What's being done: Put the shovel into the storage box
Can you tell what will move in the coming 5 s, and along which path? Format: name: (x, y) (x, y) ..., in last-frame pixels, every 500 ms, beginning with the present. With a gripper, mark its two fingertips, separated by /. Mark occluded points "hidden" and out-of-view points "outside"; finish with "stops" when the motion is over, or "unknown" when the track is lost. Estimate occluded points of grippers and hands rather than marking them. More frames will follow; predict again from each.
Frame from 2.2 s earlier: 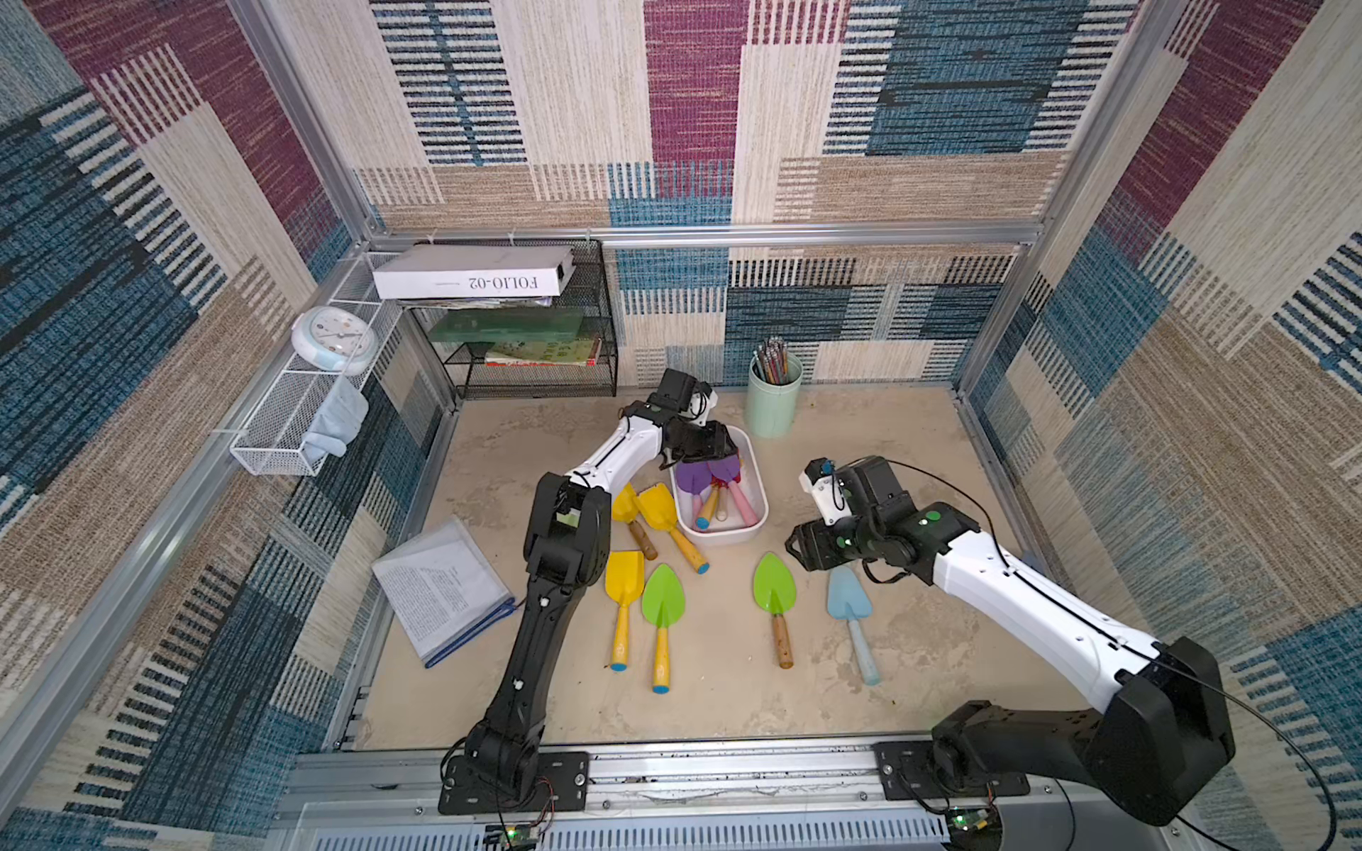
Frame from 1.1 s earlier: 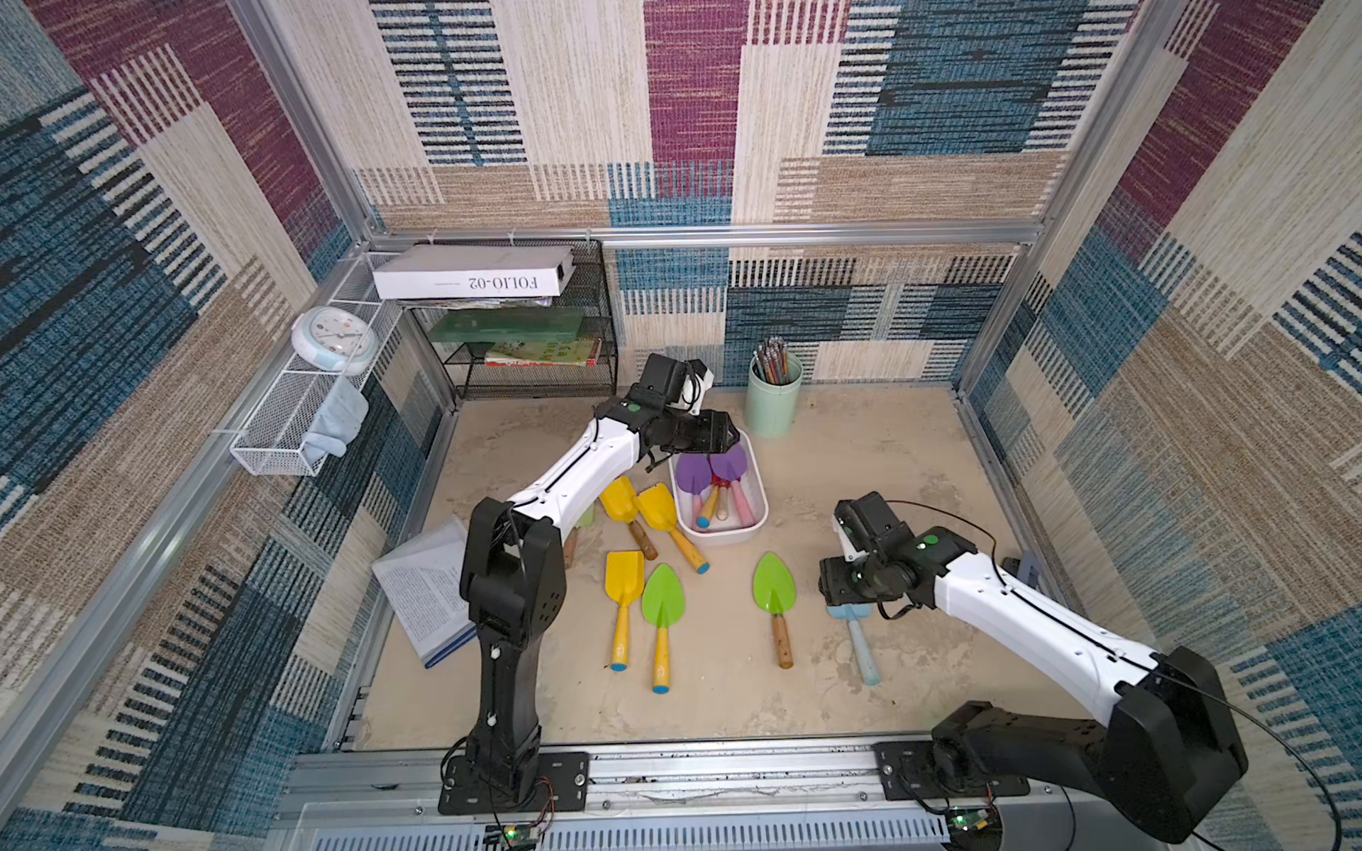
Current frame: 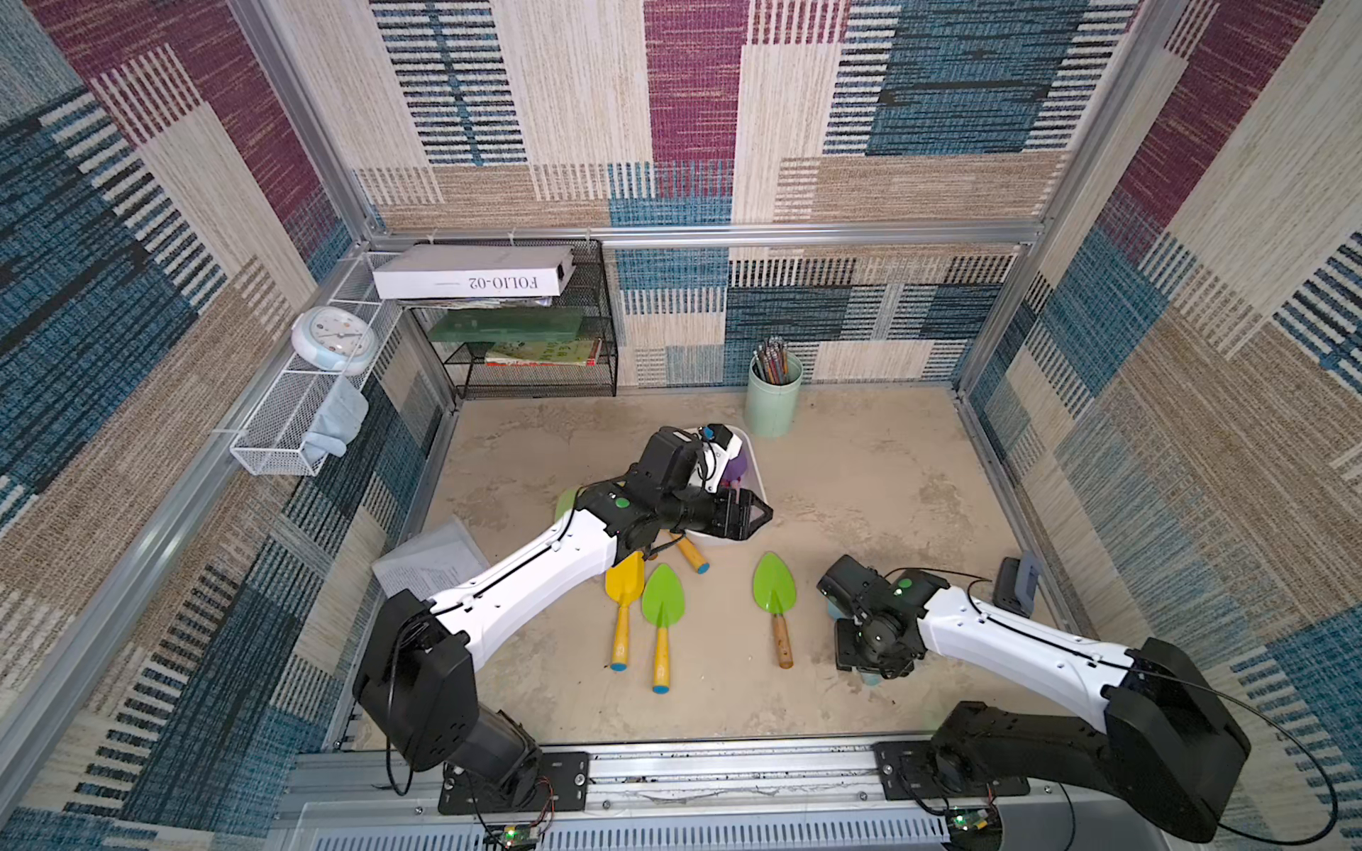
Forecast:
light blue shovel: (853, 615) (847, 619) (815, 563) (794, 528) (788, 523) (783, 521) (736, 462) (717, 445) (722, 454) (726, 460) (731, 471)
robot's left gripper: (736, 508)/(771, 515) (734, 514)/(769, 520) (756, 518)/(790, 520) (764, 513)/(795, 514) (774, 512)/(782, 512) (773, 509)/(774, 509) (726, 452)/(727, 452) (706, 432)/(707, 431) (713, 440)/(714, 440) (718, 447)/(718, 447) (717, 465)/(723, 464)
robot's right gripper: (844, 660)/(878, 664) (851, 655)/(862, 656) (819, 593)/(831, 591) (801, 575)/(813, 572) (798, 573)/(809, 569) (787, 569)/(818, 560) (793, 561)/(831, 551) (792, 564)/(828, 553) stops

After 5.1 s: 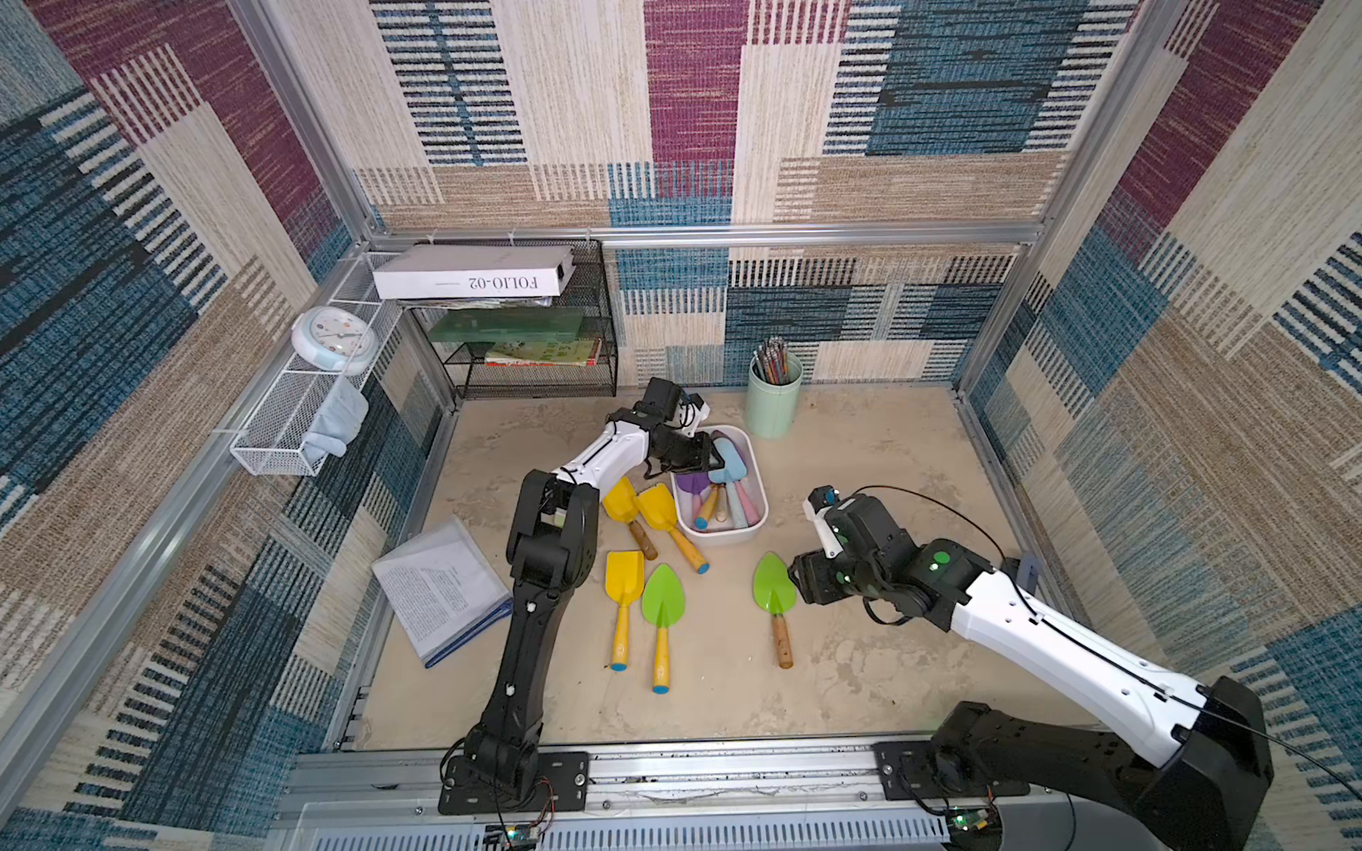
green shovel with wooden handle: (777, 602) (777, 602) (777, 602) (777, 602) (773, 600) (773, 588) (776, 566) (765, 551) (756, 540) (740, 510) (713, 467)
robot's left gripper: (713, 467)/(725, 465) (701, 461)/(731, 457) (709, 443)/(747, 441) (703, 451)/(746, 451) (686, 484)/(731, 485) (689, 514)/(734, 515) (714, 521)/(746, 521) (733, 523)/(754, 523) (753, 519)/(753, 519) (730, 493)/(731, 493) (699, 429)/(700, 428)
robot's right gripper: (791, 573)/(826, 563) (793, 575)/(828, 565) (792, 608)/(824, 600) (770, 638)/(800, 632) (771, 647)/(791, 644) (778, 632)/(789, 630) (787, 611)/(799, 609) (772, 599)/(783, 595) (772, 594)/(783, 591) (753, 578)/(790, 565) (761, 568)/(797, 555)

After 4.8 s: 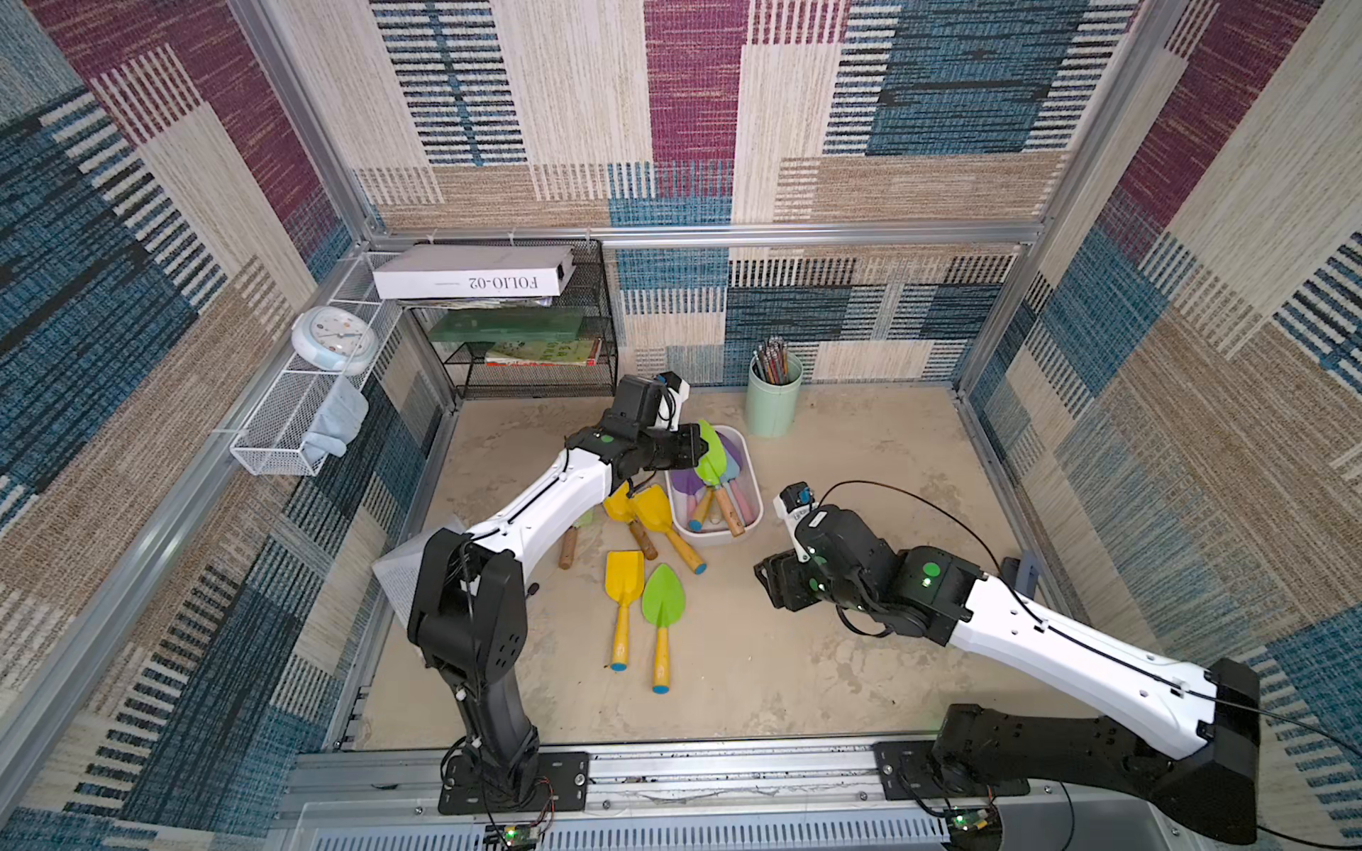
green shovel with wooden handle: (719, 470) (704, 462) (689, 454) (688, 456) (698, 472) (707, 481) (696, 483) (702, 481) (692, 485) stops
robot's left gripper: (706, 448)/(707, 448) (690, 423)/(691, 422) (679, 424)/(680, 424) (687, 437)/(688, 437) (694, 456)/(695, 456) (696, 467)/(705, 465) (684, 461)/(713, 456) (688, 448)/(720, 443) (688, 425)/(724, 422) (686, 418)/(722, 416) (646, 483)/(687, 475)

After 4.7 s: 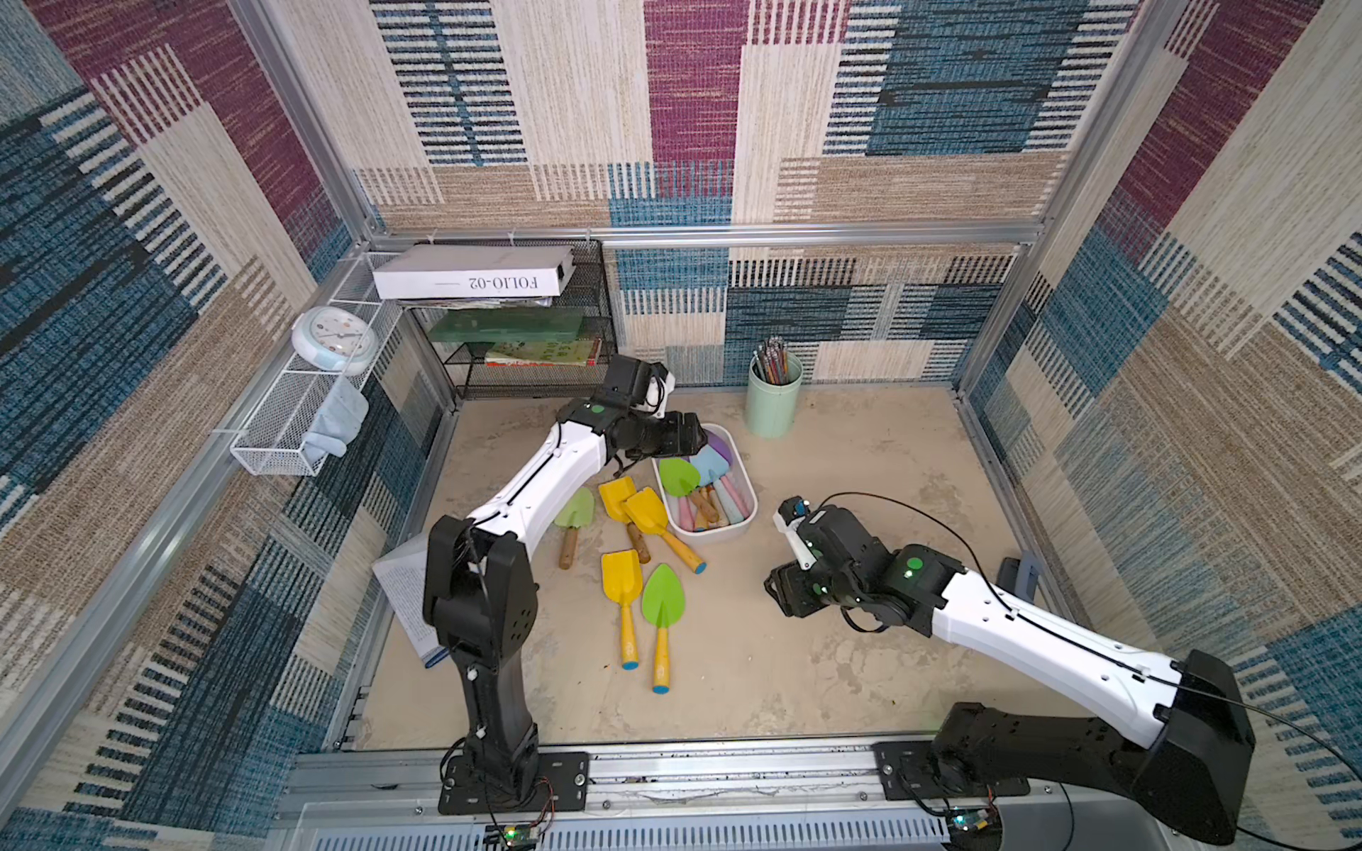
yellow square shovel with yellow handle: (626, 600) (626, 600) (626, 600) (626, 600) (626, 600) (626, 600) (643, 578) (663, 557) (678, 550) (682, 547) (681, 537)
robot's left gripper: (668, 445)/(707, 440) (637, 521)/(682, 513) (600, 627)/(644, 616) (603, 643)/(643, 634) (615, 644)/(640, 638) (624, 641)/(636, 638) (638, 612)/(652, 610) (660, 601)/(674, 601) (672, 592)/(686, 592) (681, 592)/(695, 592) (677, 588)/(704, 586)
robot's right gripper: (767, 586)/(798, 573) (747, 591)/(774, 576) (745, 584)/(772, 571) (747, 588)/(774, 574) (749, 590)/(776, 576) (750, 588)/(777, 574) (734, 564)/(759, 552) (703, 534)/(728, 524) (686, 533)/(709, 524) (686, 524)/(697, 520) (687, 516)/(690, 516)

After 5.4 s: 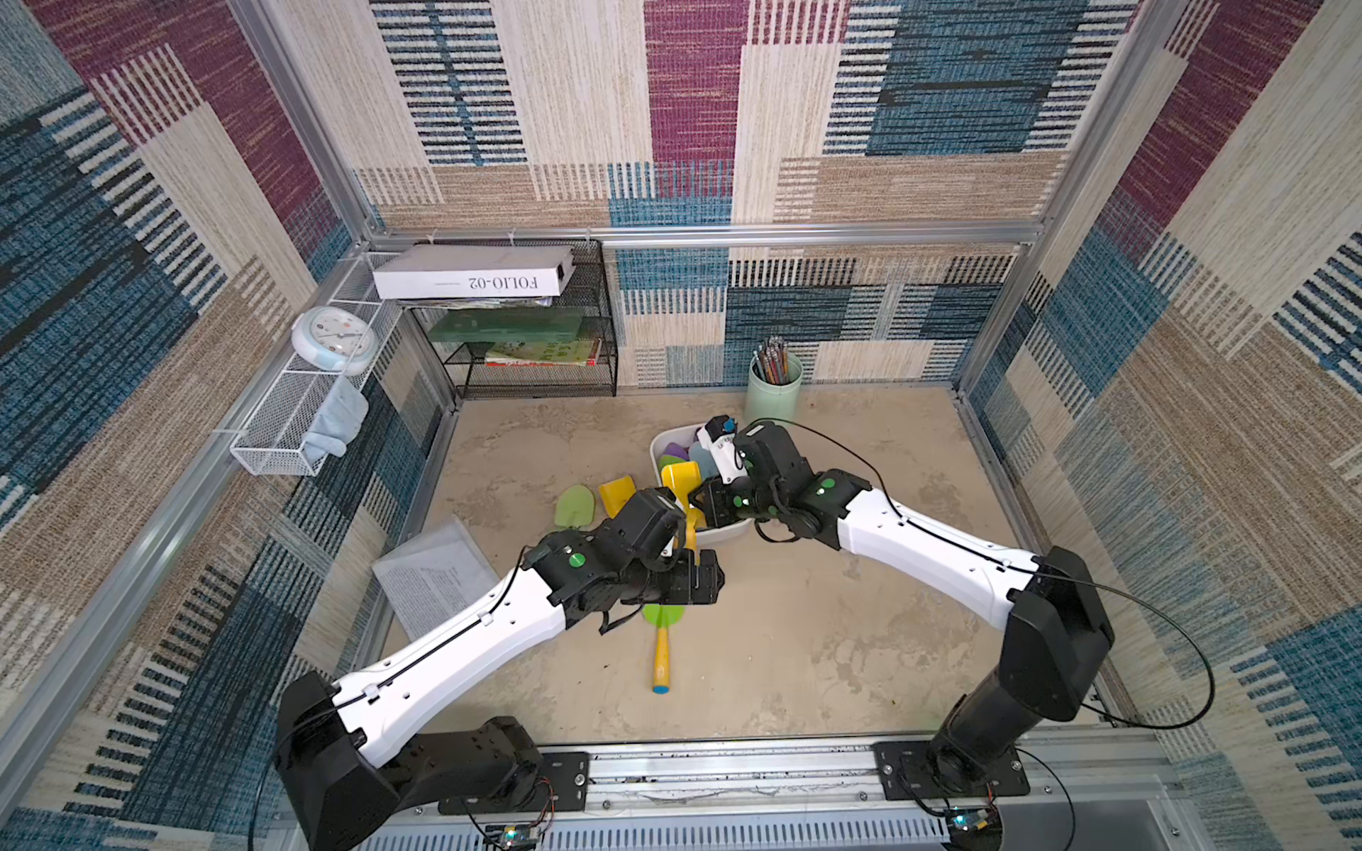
yellow square shovel with yellow handle: (687, 517) (692, 468) (691, 463) (686, 470) (683, 474) stops
robot's left gripper: (664, 582)/(722, 580) (649, 571)/(706, 570) (641, 567)/(698, 563) (643, 565)/(698, 560) (645, 566)/(700, 561) (650, 569)/(706, 563) (646, 577)/(702, 571) (633, 593)/(690, 587) (646, 652)/(702, 651) (652, 667)/(675, 666) (661, 668)/(669, 668)
robot's right gripper: (692, 496)/(695, 496) (696, 448)/(698, 447) (693, 440)/(695, 439) (687, 458)/(689, 457) (685, 461)/(687, 461) (685, 467)/(691, 464) (688, 462)/(697, 458) (706, 462)/(720, 456) (736, 477)/(751, 471) (747, 491)/(762, 485) (753, 490)/(767, 485)

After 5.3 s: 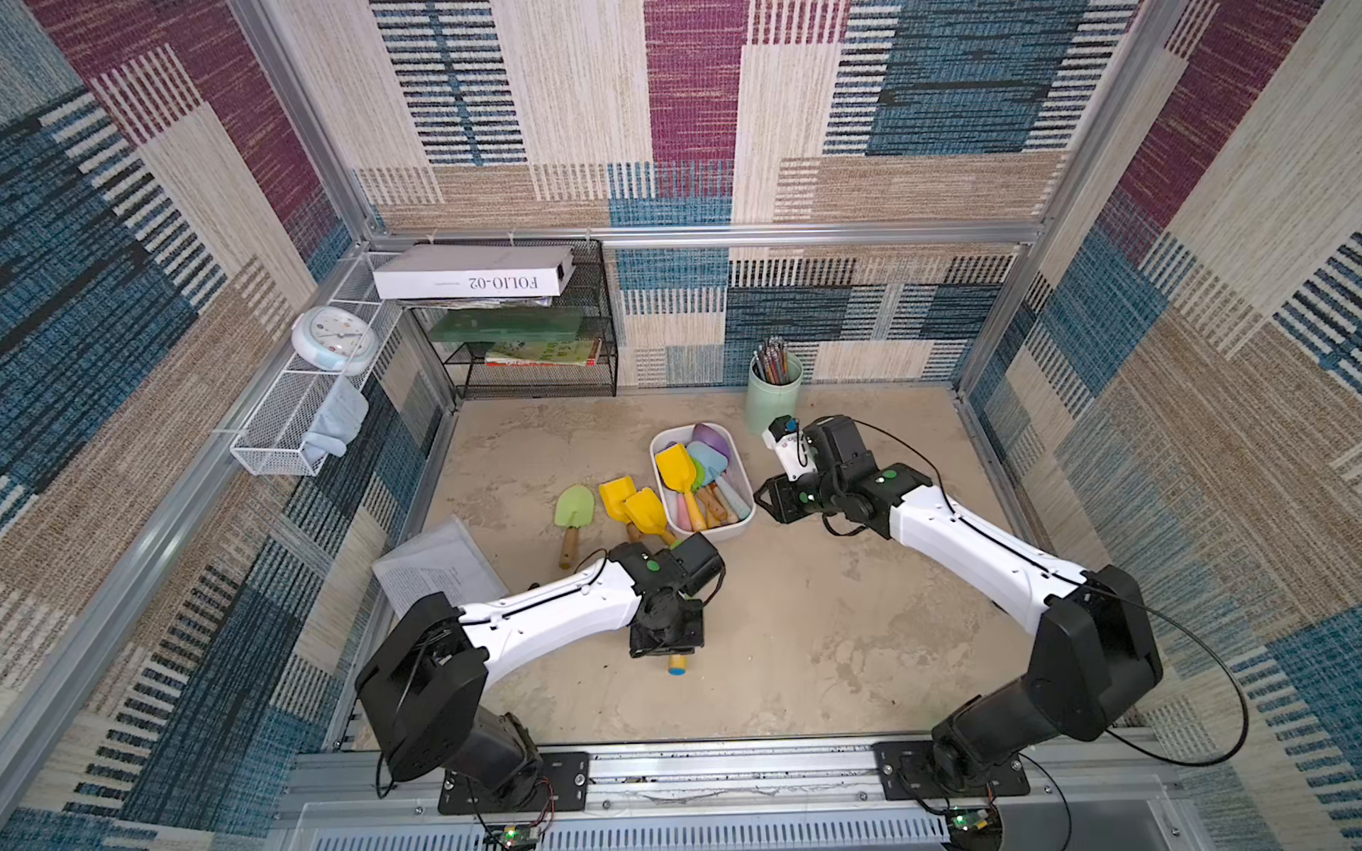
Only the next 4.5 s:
green shovel with yellow handle: (675, 604) (692, 545) (709, 520) (718, 514) (715, 497) (709, 477) (703, 457) (698, 460) (692, 468) (686, 477)
robot's left gripper: (673, 648)/(686, 647) (685, 592)/(699, 592) (702, 569)/(716, 569) (712, 566)/(726, 566) (702, 561)/(746, 560) (686, 557)/(743, 559) (654, 549)/(711, 547) stops
robot's right gripper: (755, 498)/(771, 492) (732, 505)/(750, 499) (726, 498)/(740, 494) (722, 495)/(728, 494) (723, 488)/(723, 488) (717, 451)/(717, 451) (703, 437)/(704, 436) (698, 443)/(698, 443) (689, 455)/(690, 455) (685, 461)/(691, 460)

